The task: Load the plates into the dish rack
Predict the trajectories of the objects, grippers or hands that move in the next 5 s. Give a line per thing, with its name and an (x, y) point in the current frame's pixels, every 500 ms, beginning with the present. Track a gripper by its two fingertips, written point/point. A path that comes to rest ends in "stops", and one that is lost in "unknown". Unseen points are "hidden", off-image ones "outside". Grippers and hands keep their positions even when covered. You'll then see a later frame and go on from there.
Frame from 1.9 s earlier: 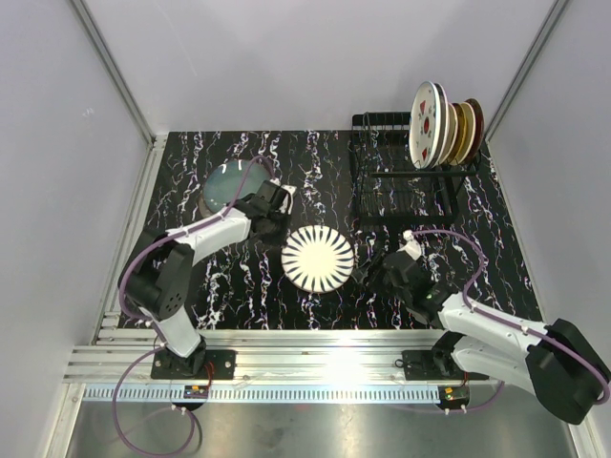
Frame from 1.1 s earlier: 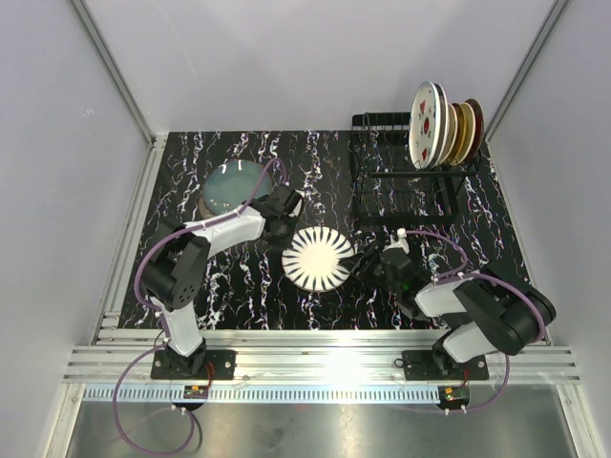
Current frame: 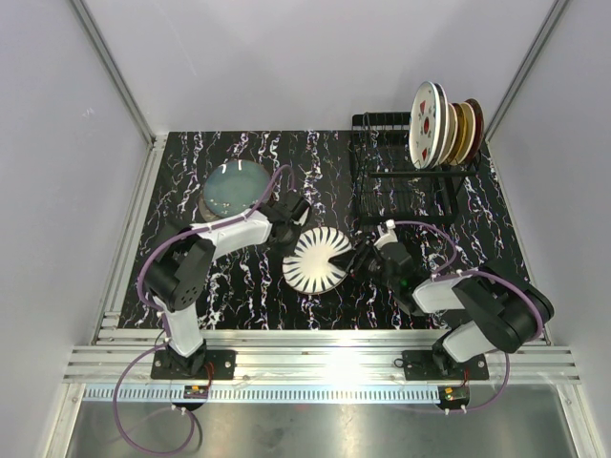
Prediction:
white plate with dark radial stripes: (318, 260) (322, 261) (336, 258) (351, 222) (376, 163) (402, 114) (416, 116) (415, 119) (412, 123) (409, 124) (415, 124)
left gripper: (294, 252)/(282, 254) (302, 259)/(288, 257) (297, 238)/(264, 233) (273, 226)/(228, 222) (268, 224)/(219, 219) (266, 223)/(213, 216) (269, 226)/(217, 219) (272, 229)/(221, 220) stops
right gripper: (328, 260)/(344, 275) (335, 261)/(347, 273) (349, 256)/(358, 265) (364, 219)/(372, 226) (381, 156)/(391, 160) (399, 101)/(410, 103) (406, 97)/(419, 98) (406, 101)/(418, 102) (403, 106)/(415, 107) (402, 109)/(414, 110) (406, 107)/(418, 108)

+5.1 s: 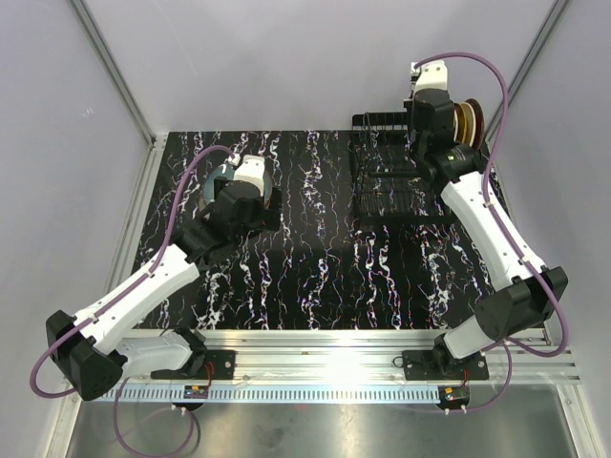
left gripper: (274, 230)/(225, 221) (274, 230)/(226, 222) (275, 230)/(227, 222) (276, 230)/(228, 222) (273, 228)/(226, 221) (258, 216)/(214, 215) (231, 196)/(202, 211) (225, 188)/(202, 209) (225, 195)/(200, 216) (227, 197)/(203, 219) (226, 201)/(206, 219)
right gripper: (407, 107)/(419, 108) (404, 110)/(417, 111) (405, 105)/(420, 106) (414, 102)/(430, 103) (425, 115)/(447, 121) (412, 163)/(435, 175) (382, 230)/(402, 249) (377, 232)/(397, 252) stops

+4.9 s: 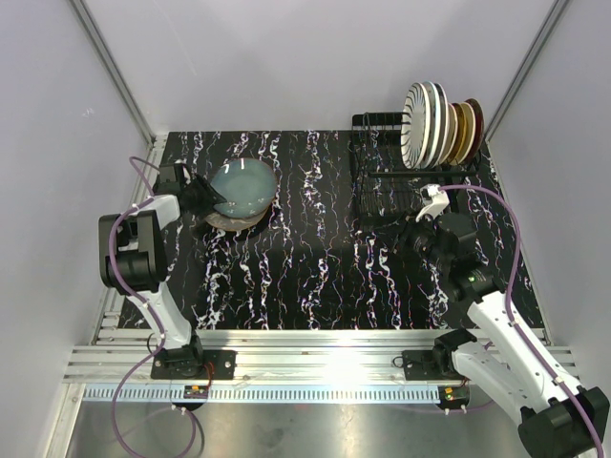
teal plate with white blossoms: (243, 188) (245, 188) (242, 192) (234, 203) stops
left gripper: (227, 200)/(206, 219) (223, 206)/(207, 220) (219, 211)/(207, 223) (211, 221)/(202, 230) (207, 226)/(201, 233) (208, 227)/(202, 235) (210, 227)/(203, 238) (215, 224)/(205, 240) (218, 224)/(207, 240) (220, 225)/(210, 237) (218, 223)/(210, 233)
right gripper: (374, 232)/(394, 252) (372, 233)/(392, 254) (367, 237)/(388, 259) (359, 246)/(381, 267) (355, 250)/(378, 270) (355, 251)/(378, 271) stops

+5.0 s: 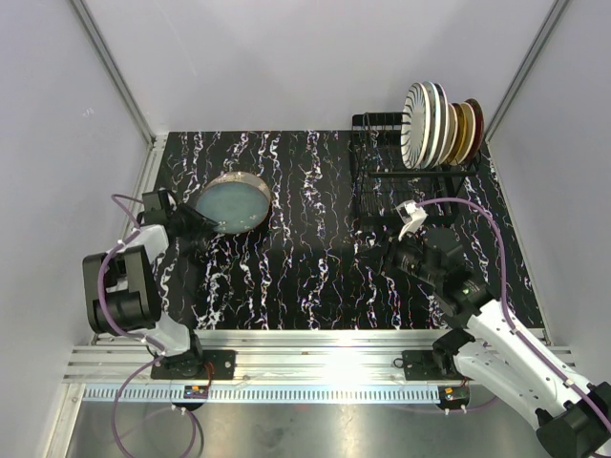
teal plate with white blossoms: (232, 207) (230, 205) (228, 205) (239, 204) (271, 197) (302, 202) (311, 214) (317, 222) (321, 231) (326, 239) (332, 247)
left gripper: (218, 223)/(210, 233) (215, 219)/(208, 227) (211, 216)/(206, 222) (221, 213)/(216, 218) (247, 203)/(242, 209) (273, 206)/(268, 211) (281, 218)/(277, 223) (287, 224)/(282, 229) (289, 228)/(280, 234) (290, 227)/(271, 233) (290, 225)/(260, 232)
right gripper: (357, 255)/(380, 275) (357, 255)/(380, 275) (356, 254)/(379, 274) (353, 251)/(375, 271) (345, 245)/(367, 266) (344, 241)/(363, 261) (340, 236)/(358, 254) (339, 232)/(355, 252) (342, 235)/(357, 252) (347, 242)/(359, 256) (352, 249)/(362, 260)

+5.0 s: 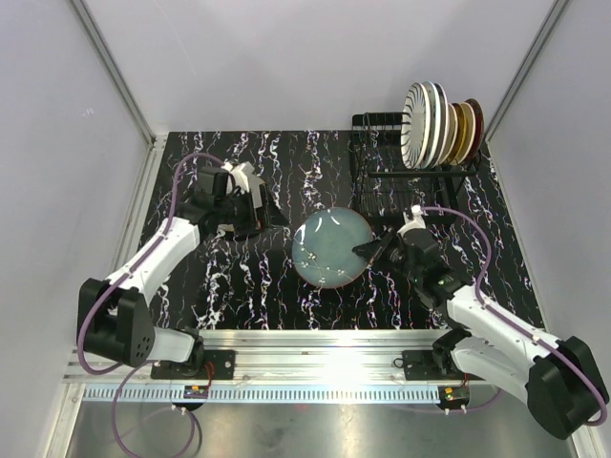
teal plate with white blossoms: (332, 247) (340, 218) (347, 142) (373, 128) (398, 115) (395, 119) stops
left gripper: (288, 222)/(256, 232) (266, 195)/(235, 202) (258, 204)/(231, 209) stops
right gripper: (352, 249)/(363, 260) (361, 217)/(371, 227) (369, 144)/(380, 155) (380, 124)/(391, 131) (391, 105)/(401, 107) (383, 105)/(395, 106) (387, 108)/(398, 109) stops

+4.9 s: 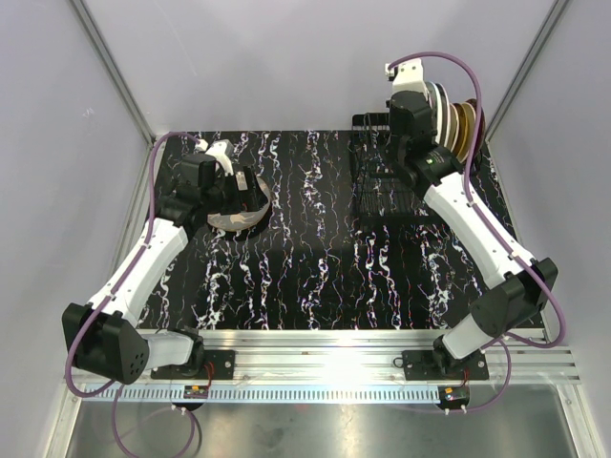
left gripper: (262, 206)/(235, 211) (263, 206)/(236, 211) (263, 206)/(236, 211) (263, 206)/(237, 211) (264, 206)/(237, 211) (251, 206)/(224, 214) (238, 207)/(210, 218) (225, 208)/(198, 222) (220, 215)/(196, 231) (217, 220)/(198, 232) (214, 220)/(197, 233)
right gripper: (389, 107)/(400, 108) (391, 110)/(403, 111) (391, 112)/(404, 113) (393, 102)/(408, 104) (415, 107)/(434, 110) (407, 151)/(426, 160) (398, 196)/(417, 211) (391, 236)/(409, 256) (391, 232)/(402, 253) stops

